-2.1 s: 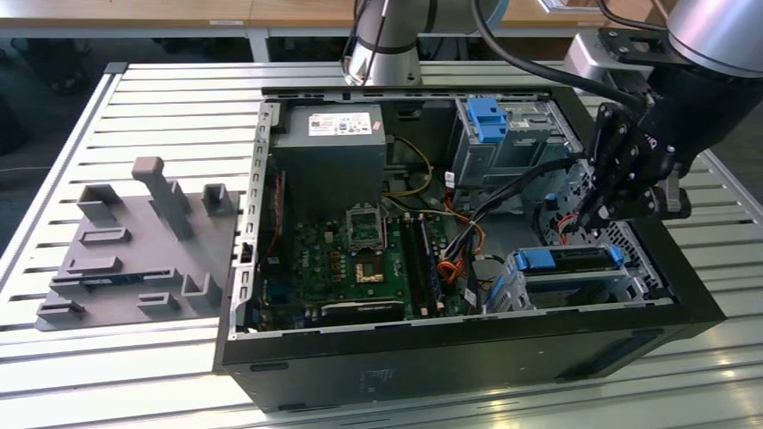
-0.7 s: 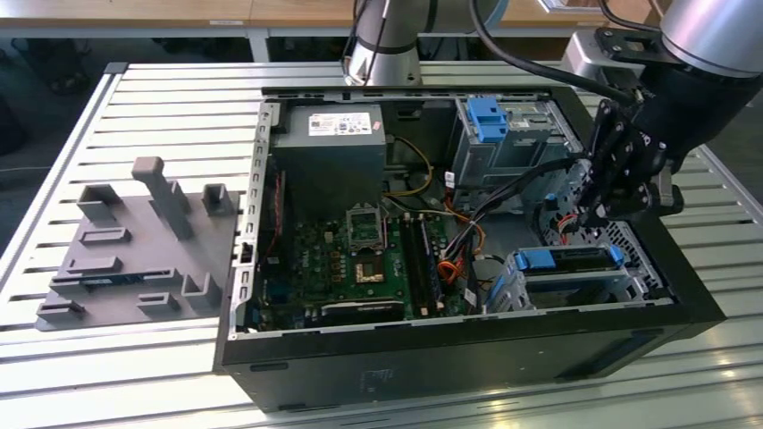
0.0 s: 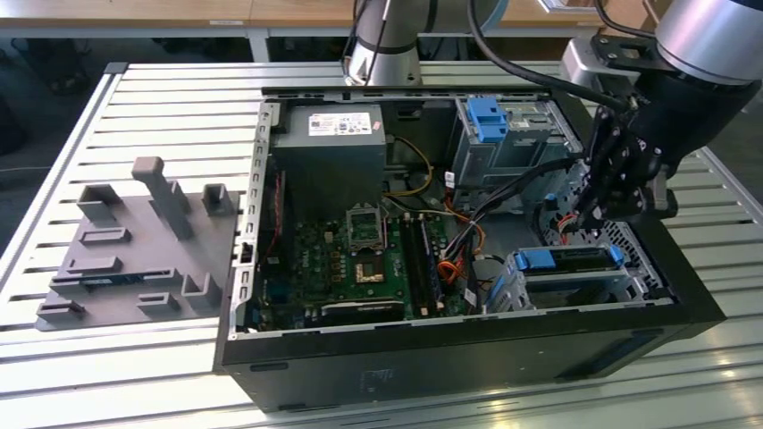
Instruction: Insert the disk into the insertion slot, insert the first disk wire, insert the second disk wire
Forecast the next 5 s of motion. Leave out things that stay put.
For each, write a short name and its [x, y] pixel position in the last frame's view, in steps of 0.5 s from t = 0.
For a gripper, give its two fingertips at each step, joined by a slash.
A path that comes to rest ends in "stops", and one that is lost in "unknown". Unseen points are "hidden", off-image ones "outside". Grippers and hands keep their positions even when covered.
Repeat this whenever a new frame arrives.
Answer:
gripper: [584, 210]/[589, 226] [585, 215]/[587, 220] [585, 215]/[587, 221] [587, 220]/[590, 225] [590, 227]/[592, 232] [589, 233]/[592, 238] [591, 238]/[594, 244] stops

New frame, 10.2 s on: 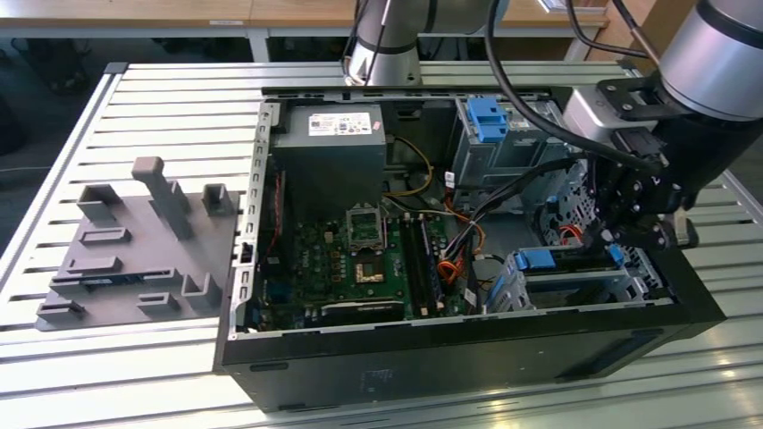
gripper: [594, 242]/[595, 242] [589, 242]/[589, 243] [581, 243]/[581, 244] [571, 244]/[571, 244] [569, 237]/[569, 238] [568, 233]/[569, 234] [565, 226]/[565, 227] [556, 217]/[557, 217] [551, 210]/[551, 211] [549, 206]/[550, 207] [545, 198]/[548, 204]

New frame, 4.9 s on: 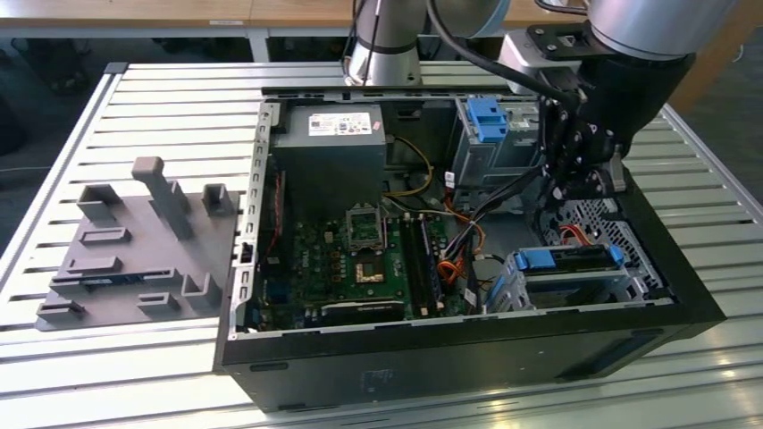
gripper: [546, 199]/[549, 205] [546, 199]/[549, 205] [542, 197]/[548, 208] [541, 197]/[546, 208] [541, 200]/[547, 211] [543, 206]/[549, 216] [547, 214]/[550, 219] [549, 214]/[551, 218] [546, 210]/[548, 213] [551, 222]/[553, 226] [551, 223]/[553, 226]

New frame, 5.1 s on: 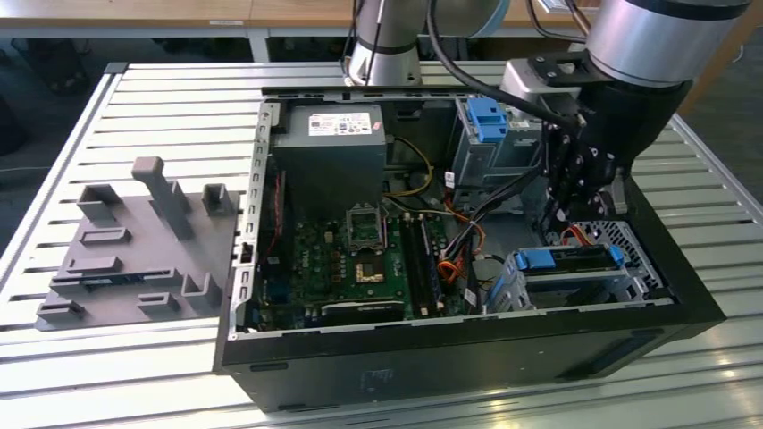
gripper: [551, 223]/[553, 227] [553, 226]/[555, 230] [555, 232]/[557, 236] [556, 233]/[558, 237] [557, 234]/[559, 238] [560, 241]/[562, 245] [562, 243]/[564, 248] stops

